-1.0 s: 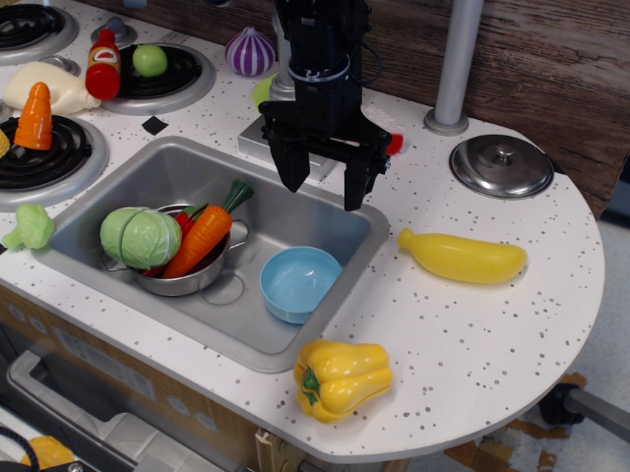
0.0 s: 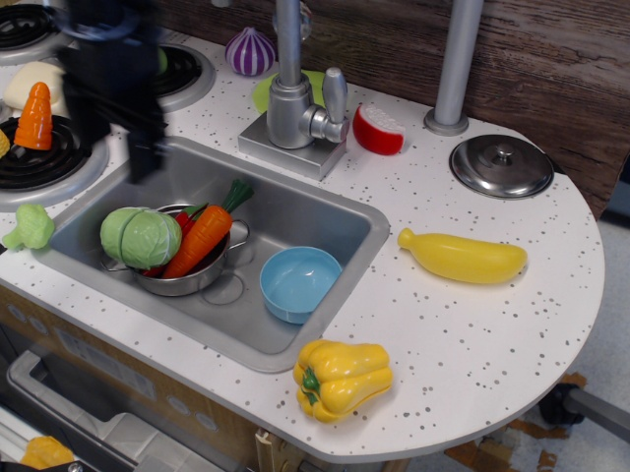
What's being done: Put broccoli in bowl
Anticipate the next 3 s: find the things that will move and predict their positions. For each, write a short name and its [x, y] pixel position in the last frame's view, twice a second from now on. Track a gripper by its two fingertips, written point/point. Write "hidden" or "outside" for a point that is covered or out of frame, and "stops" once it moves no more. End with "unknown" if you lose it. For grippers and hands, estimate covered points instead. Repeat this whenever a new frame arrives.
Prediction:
green toy broccoli: [30, 227] [30, 227] [30, 227] [30, 227] [99, 210] [184, 190] [235, 177]
black robot gripper: [87, 150]/[138, 182] [14, 171]/[43, 200] [0, 205]/[28, 234] [0, 232]/[37, 258] [72, 219]/[112, 246] [162, 196]/[203, 224] [216, 183]/[258, 211]

